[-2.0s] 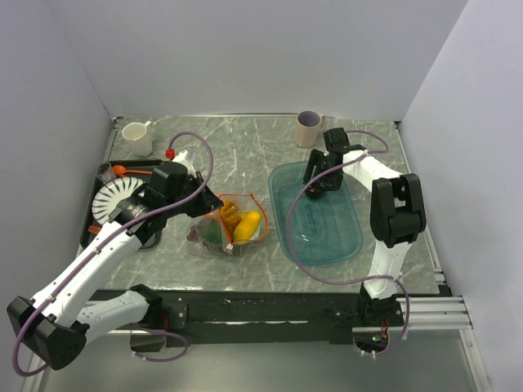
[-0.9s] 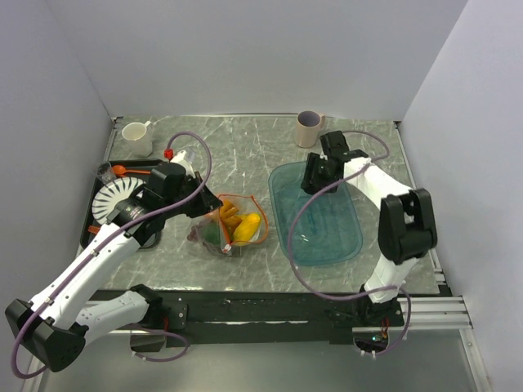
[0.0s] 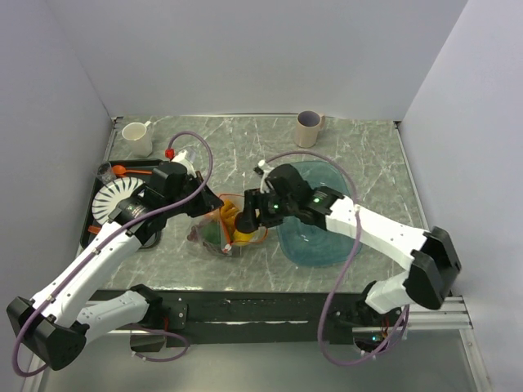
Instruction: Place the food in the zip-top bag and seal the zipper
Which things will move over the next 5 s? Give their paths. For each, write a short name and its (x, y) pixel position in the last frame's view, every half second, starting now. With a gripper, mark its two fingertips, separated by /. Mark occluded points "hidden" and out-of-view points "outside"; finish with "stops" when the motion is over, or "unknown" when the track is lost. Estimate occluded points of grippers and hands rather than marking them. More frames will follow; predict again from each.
clear zip-top bag with orange zipper: (229, 225) (227, 225) (226, 225) (228, 224) (233, 217) (216, 203) (204, 200) (207, 210) (211, 210) stops
dark purple plum: (244, 223) (235, 231) (235, 234) (234, 233) (230, 232) (211, 221) (201, 219) (210, 229) (211, 229) (214, 228) (221, 231)
yellow mango: (246, 229) (246, 229) (244, 227) (245, 225) (243, 218) (222, 205) (211, 204) (218, 213) (220, 212) (221, 211) (226, 211)
green avocado: (212, 233) (211, 234) (210, 234) (212, 233) (219, 229) (202, 216) (188, 211) (192, 218) (196, 219) stops
orange fruit: (212, 214) (212, 214) (212, 214) (215, 212) (228, 204) (216, 187) (205, 183) (206, 195) stops
golden-brown knobbly food piece: (230, 216) (228, 215) (227, 214) (228, 213) (231, 210) (217, 193) (208, 189) (214, 199) stops
robot's left gripper: (222, 202)/(222, 202) (220, 202)/(220, 202) (218, 203)/(218, 203) (218, 203)/(218, 203) (219, 202)/(219, 202) (199, 175)/(199, 175) (197, 187)/(197, 187) (192, 191)/(210, 188) (188, 223)/(208, 209) (196, 231)/(208, 210) (207, 252)/(207, 226)
robot's right gripper: (238, 228)/(254, 224) (224, 226)/(248, 219) (252, 220)/(274, 217) (255, 233)/(267, 232) (252, 228)/(252, 228) (226, 190)/(226, 190) (223, 208)/(223, 208) (226, 210)/(226, 210) (229, 210)/(229, 210) (232, 210)/(232, 210) (237, 208)/(237, 208)

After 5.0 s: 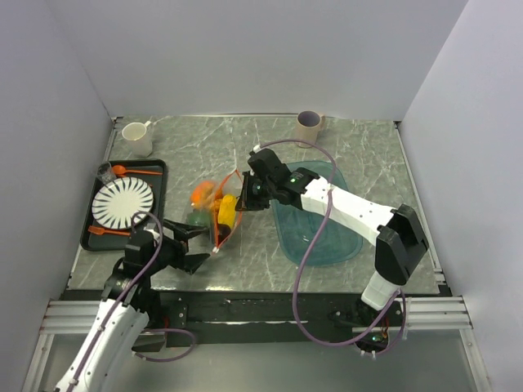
clear zip-top bag with orange zipper: (213, 210) (214, 208) (214, 209) (215, 208) (215, 208) (216, 205) (216, 199) (215, 197) (214, 199) (214, 200) (215, 203)
green avocado: (199, 220) (198, 217) (198, 217) (198, 218) (199, 218) (200, 214) (199, 205) (198, 202) (197, 203) stops
golden-brown knobbly food piece: (218, 200) (218, 198) (218, 198) (218, 197) (218, 197) (219, 193) (222, 185) (222, 183) (221, 184) (220, 185) (219, 188)
robot's left gripper: (208, 253)/(207, 227) (205, 243)/(202, 217) (203, 248)/(202, 223) (205, 244)/(205, 224) (207, 236)/(207, 229) (205, 212)/(205, 212) (204, 204)/(204, 204) (203, 206)/(203, 206) (204, 206)/(204, 206) (204, 206)/(204, 206) (199, 214)/(205, 203)
robot's right gripper: (237, 208)/(237, 208) (237, 208)/(237, 208) (239, 206)/(239, 206) (238, 206)/(238, 206) (237, 207)/(237, 207) (237, 199)/(249, 201) (232, 197)/(246, 200) (214, 214)/(226, 217) (204, 214)/(216, 216) (209, 216)/(211, 217) (210, 220)/(210, 220)

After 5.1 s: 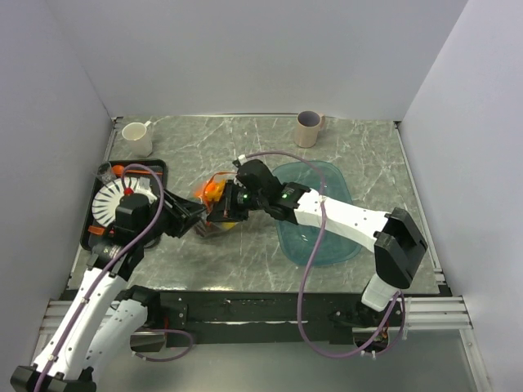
robot's left gripper: (199, 217)/(205, 206) (203, 219)/(206, 210) (205, 214)/(206, 210) (206, 211)/(207, 205) (204, 220)/(206, 203) (210, 225)/(209, 206) (215, 213)/(214, 206) (212, 215)/(212, 215) (210, 216)/(210, 216) (211, 223)/(211, 214) (209, 219)/(209, 211)

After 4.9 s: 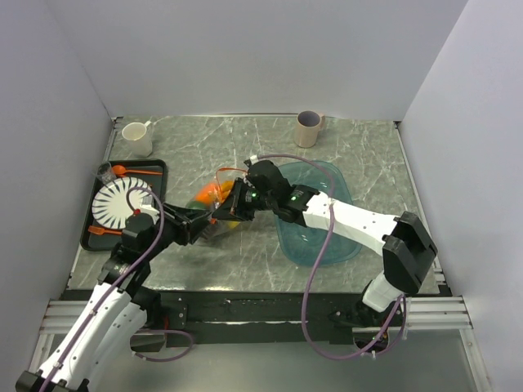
clear zip-top bag with orange zipper: (216, 203) (215, 203) (215, 203) (215, 203) (216, 203) (215, 203) (215, 201) (221, 194) stops
dark purple plum: (219, 225) (219, 225) (219, 225) (219, 225) (220, 225) (220, 224) (220, 221) (226, 212) stops
yellow mango: (233, 216) (233, 215) (233, 215) (233, 215) (234, 216) (233, 215) (233, 211) (237, 201) stops
golden-brown knobbly food piece: (226, 190) (225, 190) (225, 190) (225, 190) (226, 191) (226, 191) (225, 188) (227, 180) stops
purple grapes: (208, 230) (208, 230) (208, 230) (208, 229) (208, 229) (207, 229) (208, 228) (214, 221) stops
robot's left gripper: (209, 220)/(209, 211) (208, 217)/(209, 212) (209, 217)/(209, 213) (212, 213)/(212, 212) (213, 213)/(213, 213) (211, 215)/(211, 215) (210, 217)/(210, 217) (211, 228)/(211, 228) (222, 217)/(222, 208) (221, 212)/(221, 207) (221, 210)/(221, 207)
robot's right gripper: (214, 215)/(215, 215) (213, 214)/(213, 214) (213, 213)/(214, 213) (215, 212)/(215, 212) (216, 213)/(216, 213) (215, 211)/(215, 211) (215, 211)/(215, 211) (223, 198)/(223, 199) (222, 204)/(222, 204) stops

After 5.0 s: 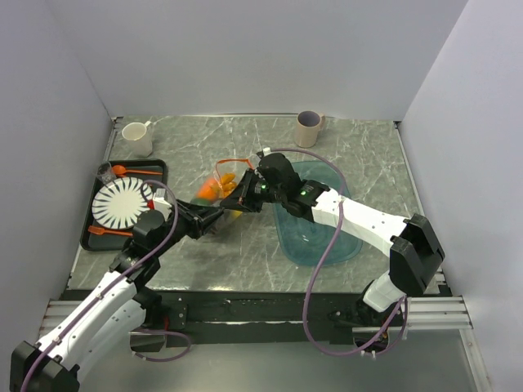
clear zip-top bag with orange zipper: (221, 197) (221, 198) (220, 200) (221, 201) (224, 196) (225, 194) (225, 194) (225, 194) (223, 200) (223, 205) (226, 206)
robot's left gripper: (221, 210)/(221, 207) (221, 208)/(221, 208) (215, 214)/(215, 214) (211, 217)/(211, 217) (208, 221)/(208, 221) (216, 221)/(216, 204) (221, 208)/(220, 200) (223, 204)/(223, 204) (217, 209)/(217, 209) (211, 218)/(211, 218) (208, 223)/(208, 223)
robot's right gripper: (222, 205)/(222, 205) (222, 205)/(222, 205) (220, 207)/(221, 207) (220, 208)/(220, 208) (227, 199)/(227, 199) (227, 198)/(227, 198) (227, 199)/(227, 199) (226, 200)/(226, 200) (226, 202)/(226, 202) (228, 201)/(228, 201) (236, 193)/(237, 193)

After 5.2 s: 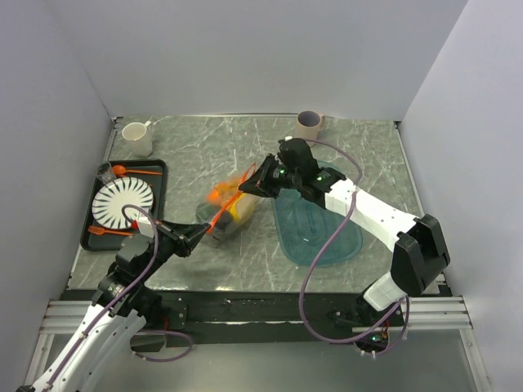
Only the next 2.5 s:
clear zip-top bag with orange zipper: (227, 207) (228, 206) (228, 205) (234, 205) (248, 207) (248, 207)
dark purple plum: (224, 220) (224, 220) (224, 220) (237, 220) (265, 221) (265, 221)
yellow mango: (237, 207) (236, 208) (236, 208) (245, 204) (261, 198) (261, 198)
green avocado: (208, 213) (208, 213) (209, 213) (219, 214) (241, 219) (241, 219)
orange fruit: (217, 194) (217, 194) (217, 194) (221, 194) (229, 193) (229, 193)
golden-brown knobbly food piece: (230, 190) (231, 189) (231, 189) (236, 190) (247, 191) (247, 191)
robot's left gripper: (208, 224)/(208, 224) (207, 225)/(207, 225) (207, 226)/(207, 226) (209, 227)/(209, 225) (197, 226)/(205, 206) (188, 209)/(211, 192)
robot's right gripper: (242, 187)/(242, 188) (252, 170)/(252, 171) (259, 165)/(259, 165) (261, 161)/(261, 161) (273, 150)/(286, 157) (301, 181)/(314, 188)

